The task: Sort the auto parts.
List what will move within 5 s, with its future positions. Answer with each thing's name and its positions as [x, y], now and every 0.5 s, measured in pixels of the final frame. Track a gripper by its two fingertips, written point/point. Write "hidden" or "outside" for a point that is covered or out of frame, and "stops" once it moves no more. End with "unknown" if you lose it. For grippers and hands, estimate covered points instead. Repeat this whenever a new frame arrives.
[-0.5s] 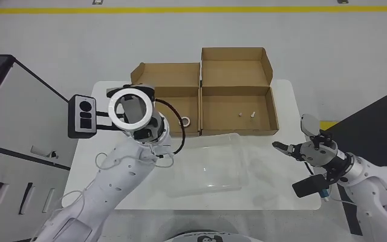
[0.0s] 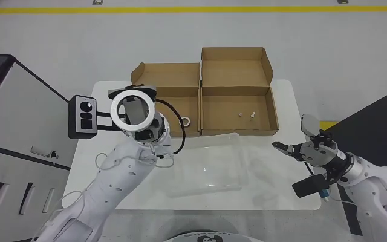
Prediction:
white plastic ring: [132, 111] [161, 88] [189, 66] [212, 48] hidden hidden hidden hidden hidden hidden hidden
left gripper: [132, 89]/[133, 100] [159, 71]/[160, 81] [187, 53]/[187, 63] [206, 42]/[206, 52] [193, 62]/[191, 70] [179, 82]/[176, 89] [168, 95]/[166, 100] [163, 102]/[161, 106] [163, 106]/[161, 111] [163, 111]/[161, 115] [164, 114]/[162, 118]

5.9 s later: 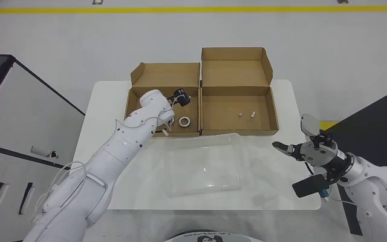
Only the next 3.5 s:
left gripper: [167, 116]/[166, 120] [169, 116]/[168, 121] [174, 118]/[172, 123] [175, 118]/[173, 123] [175, 119]/[173, 123] [176, 117]/[174, 123] [190, 119]/[196, 122] [181, 99]/[186, 143]

